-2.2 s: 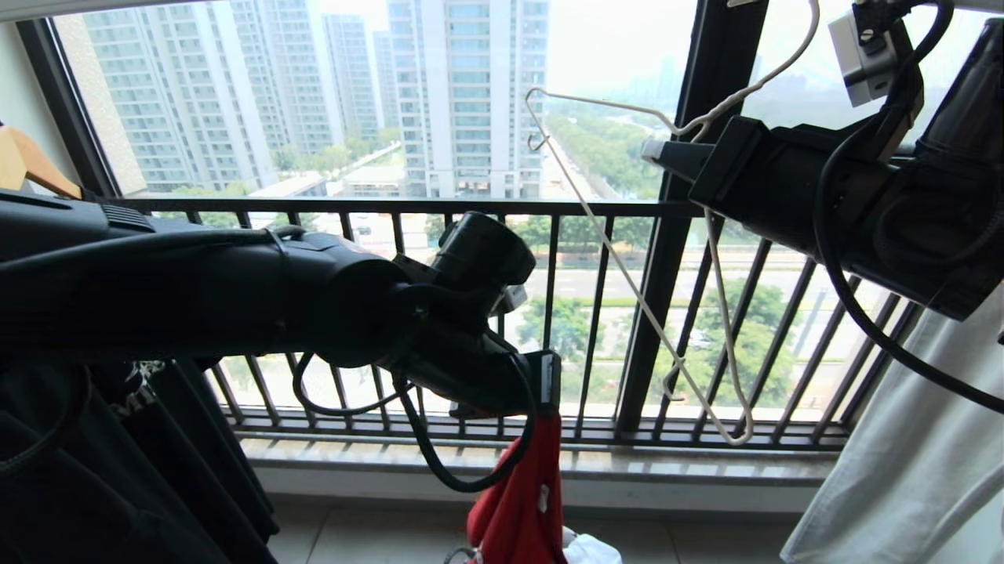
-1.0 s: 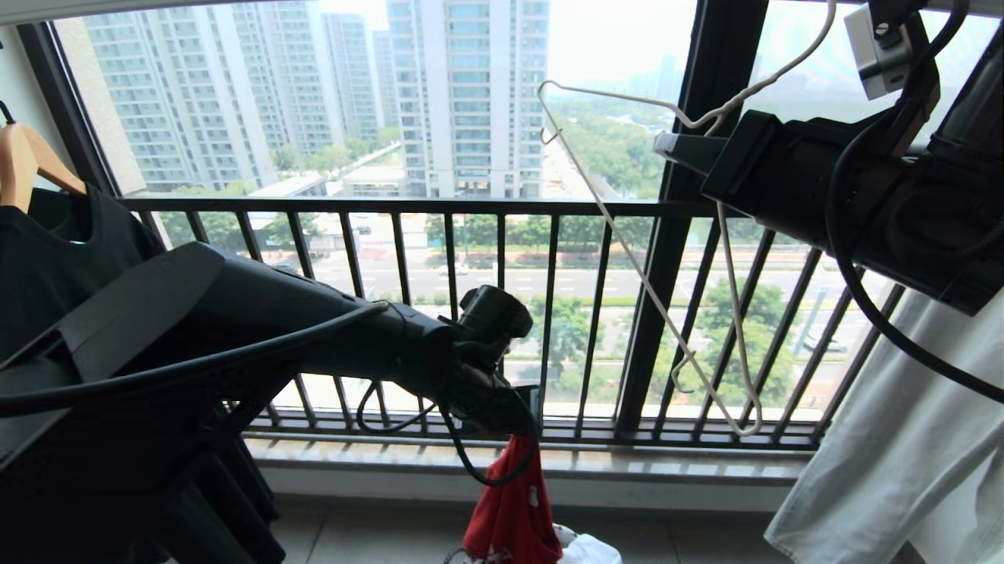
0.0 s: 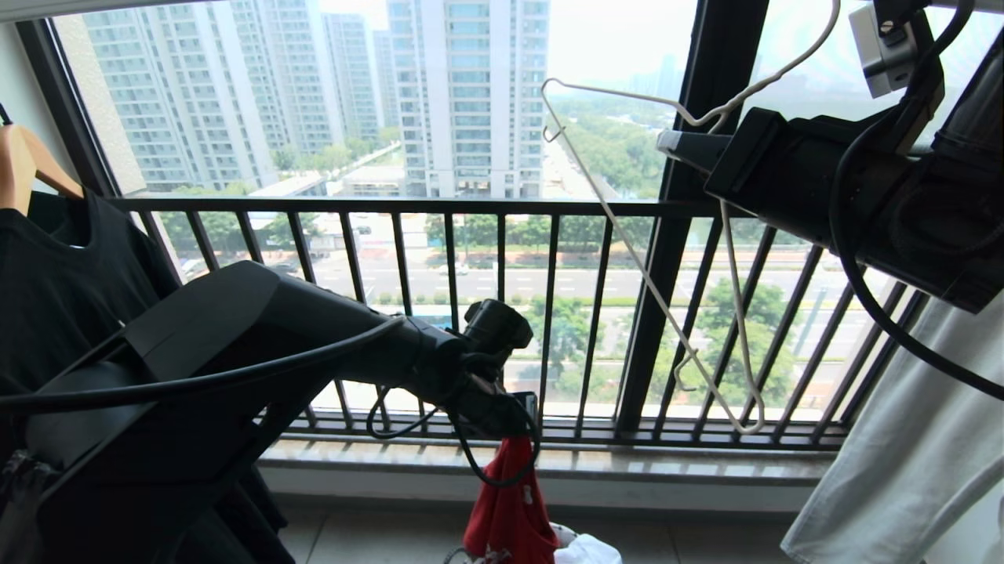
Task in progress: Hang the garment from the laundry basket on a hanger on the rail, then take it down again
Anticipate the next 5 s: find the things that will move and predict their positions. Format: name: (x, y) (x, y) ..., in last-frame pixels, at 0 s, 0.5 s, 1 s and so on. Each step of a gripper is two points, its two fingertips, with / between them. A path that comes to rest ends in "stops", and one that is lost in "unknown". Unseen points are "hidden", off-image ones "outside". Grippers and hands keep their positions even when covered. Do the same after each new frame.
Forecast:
red garment: (511, 514) (508, 559) stops
white wire hanger: (687, 202) (687, 202) (688, 202) (718, 222) (795, 227) (846, 205) (847, 188) (848, 186) (849, 191) hidden hidden
robot's left gripper: (518, 429)/(524, 429) (500, 428)/(543, 426) (512, 418)/(537, 417) (525, 358)/(528, 357) (462, 252)/(465, 251) (397, 196)/(401, 194) (371, 174)/(374, 171) (367, 166)/(370, 163) (368, 170)/(371, 167) (371, 175)/(374, 172) (355, 162)/(358, 159)
robot's right gripper: (664, 147)/(667, 149) (664, 147)/(668, 149) (665, 148)/(668, 150) (678, 170)/(681, 172) (768, 183)/(772, 184) (844, 125)/(849, 126) (840, 125)/(844, 126) (813, 153)/(817, 154) (843, 143)/(848, 143) (867, 135)/(920, 135) (857, 203)/(939, 200)

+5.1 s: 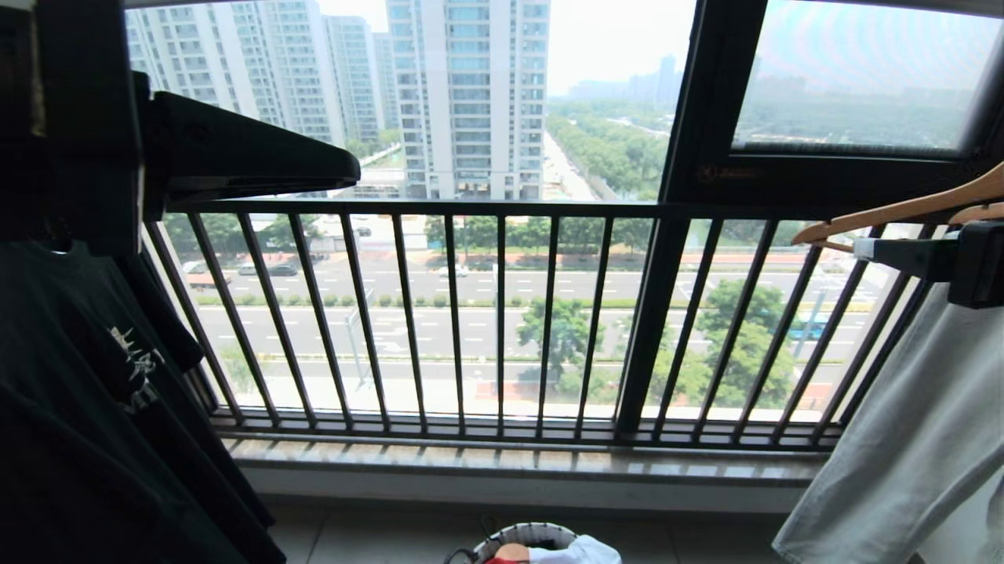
robot's left gripper: (354, 161)/(357, 159) (358, 165)/(361, 162) (347, 157)/(351, 153) (338, 149)/(341, 146) (351, 163)/(354, 160) (425, 250)/(429, 249) (406, 283)/(409, 282) (235, 346)/(238, 345) (22, 371)/(23, 370) outside outside
robot's right gripper: (858, 250)/(944, 245) (872, 339)/(969, 338) (874, 352)/(975, 350) (891, 348)/(964, 347) (920, 360)/(922, 360) (954, 349)/(956, 349) (937, 401)/(938, 402) (960, 425)/(962, 425) outside outside outside

